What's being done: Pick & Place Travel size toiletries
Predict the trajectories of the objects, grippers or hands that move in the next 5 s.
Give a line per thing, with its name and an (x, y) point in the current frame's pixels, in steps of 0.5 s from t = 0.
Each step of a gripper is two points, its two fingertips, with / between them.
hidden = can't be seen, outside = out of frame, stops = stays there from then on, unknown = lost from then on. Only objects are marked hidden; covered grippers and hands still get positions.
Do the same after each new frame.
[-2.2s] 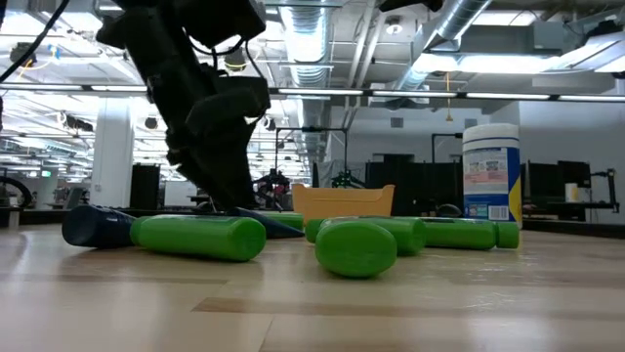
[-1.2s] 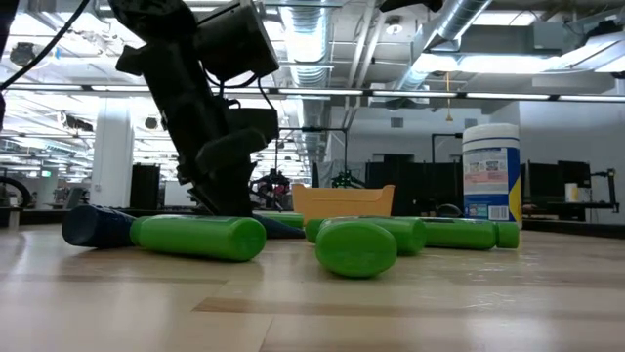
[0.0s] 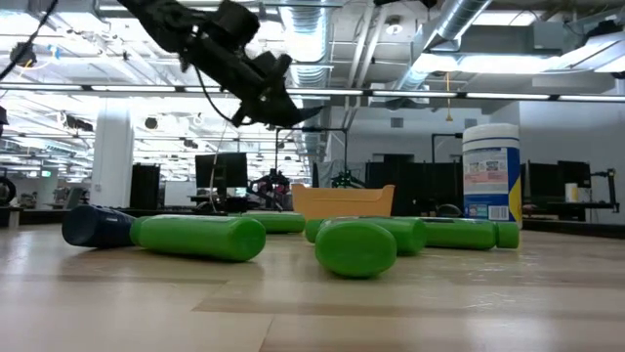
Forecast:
dark blue tube: (295, 116) (328, 151) (327, 185) hidden hidden hidden hidden hidden hidden hidden hidden
dark blue tube: (109, 228) (109, 228) (109, 228) (109, 228) (109, 228) (109, 228) (109, 228) (107, 228) (108, 225) (133, 209) (203, 169)
robot's left gripper: (294, 123)/(301, 117) (322, 156)/(328, 153) (316, 189)/(323, 187) (315, 184)/(325, 183) (248, 109)/(258, 91) (91, 147)/(107, 115) (82, 210)/(113, 185) (80, 241)/(118, 220) (78, 248)/(100, 237) (87, 237)/(99, 231) (198, 177)/(209, 168)

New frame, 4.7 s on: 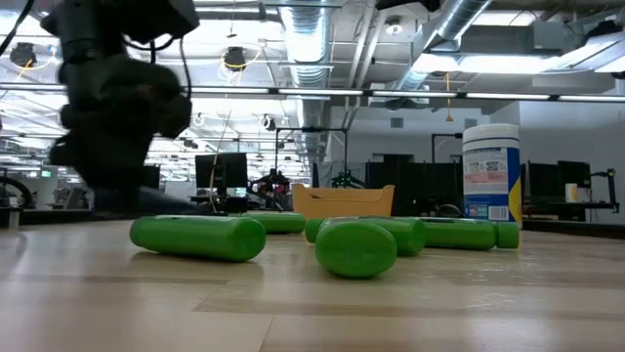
dark blue tube: (143, 202) (243, 147) (278, 152) (313, 156) hidden hidden hidden hidden hidden hidden hidden
robot's left gripper: (123, 211)/(134, 203) (236, 156)/(246, 148) (291, 123)/(299, 117) (309, 158)/(317, 155) (304, 180)/(312, 178) (300, 167)/(317, 162) (276, 49)/(288, 35) (225, 12)/outside (216, 15)/outside outside outside
robot's right gripper: outside/(376, 8) outside/(376, 7) outside/(376, 7) outside/(376, 7) outside/(376, 7) outside/(378, 10) (393, 60)/(404, 79) (447, 123)/(444, 138) (500, 204)/(484, 210) (514, 255)/(497, 251) (508, 261)/(503, 259)

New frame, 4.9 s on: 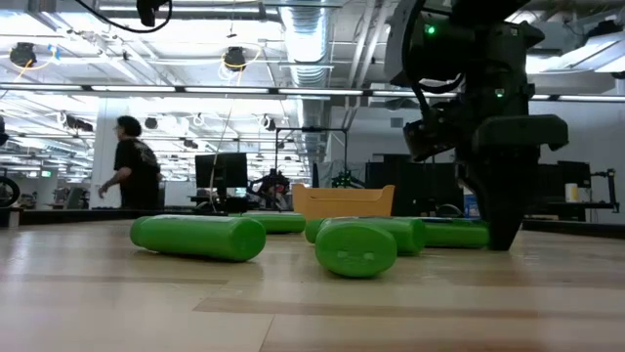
robot's left gripper: outside outside (188, 4)/outside outside (192, 63)/(186, 37) (191, 94)/(184, 69) (187, 65)/(176, 37) (177, 78)/(173, 69) (164, 71)/(164, 71) (167, 88)/(167, 88) (170, 91)/(170, 91)
robot's right gripper: (508, 261)/(500, 258) (494, 204)/(491, 206) outside outside outside outside outside outside (469, 128)/(478, 153) (296, 127)/(302, 140) (209, 153)/(214, 155)

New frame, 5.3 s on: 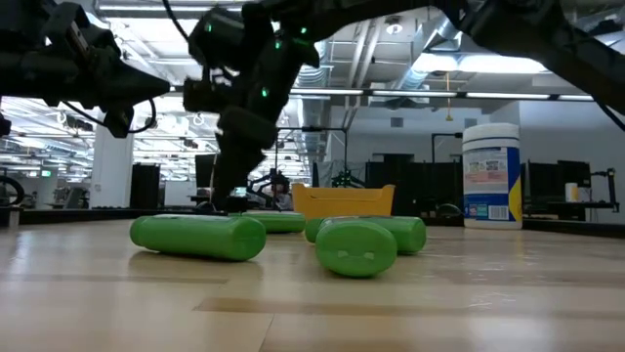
green bottle: (267, 222) (267, 222) (267, 222) (292, 222) (298, 222) (300, 222) (302, 222) (303, 222) (304, 222) (305, 221) (318, 186)
robot's right gripper: (216, 198)/(218, 195) (224, 204)/(227, 201) (229, 234)/(233, 228) (238, 232)/(238, 232) (273, 171)/(274, 171) (280, 171)/(300, 178) (284, 196)/(311, 200) (281, 208)/(311, 210) (278, 213)/(310, 214) (290, 230)/(315, 230) (298, 207)/(314, 208)

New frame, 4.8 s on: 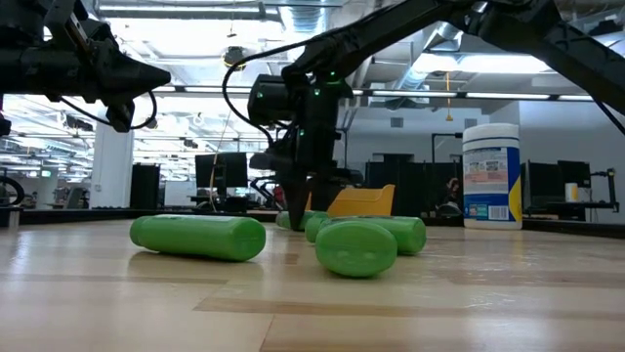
green bottle: (306, 221) (336, 134) (499, 46) hidden hidden hidden hidden hidden hidden hidden hidden
green bottle: (367, 235) (367, 235) (367, 235) (367, 235) (367, 235) (367, 235) (367, 235) (367, 235) (377, 236) (377, 236) (395, 236)
robot's left gripper: (171, 79)/(171, 79) (171, 79)/(171, 79) (171, 78)/(171, 78) (173, 83)/(173, 83) (175, 90)/(175, 90) (175, 90)/(175, 89) (176, 92)/(176, 91) (178, 101)/(178, 101) (178, 100)/(178, 100) (168, 58)/(168, 58) (168, 57)/(167, 57)
robot's right gripper: (296, 228)/(310, 228) (331, 143)/(344, 147) (523, 60)/(534, 67) outside outside outside (352, 172)/(369, 184) (312, 221)/(327, 223) (323, 245)/(336, 243) (326, 187)/(352, 193) (370, 220)/(408, 219)

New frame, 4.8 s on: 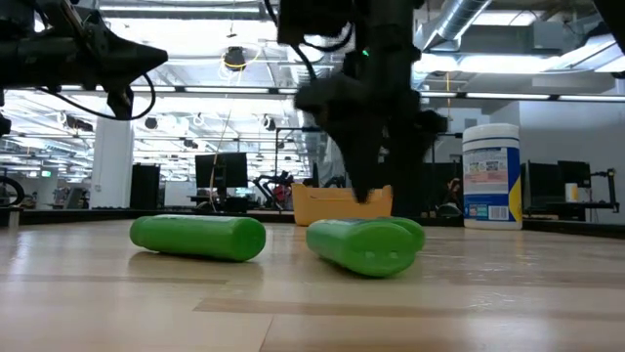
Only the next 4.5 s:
green bottle: (377, 236) (422, 236) (430, 233) (487, 134) (617, 74) hidden hidden hidden hidden hidden
robot's left gripper: (168, 57)/(167, 57) (168, 57)/(168, 57) (168, 57)/(167, 57) (168, 57)/(167, 57) (167, 56)/(167, 56) (167, 56)/(167, 56) (167, 56)/(167, 56) (167, 57)/(167, 57) (167, 86)/(167, 86) (167, 87)/(167, 87)
robot's right gripper: (361, 201)/(394, 200) (382, 246)/(423, 244) (404, 253)/(422, 252) (464, 155)/(475, 160) outside outside outside outside (397, 142)/(444, 179) (279, 200)/(352, 220)

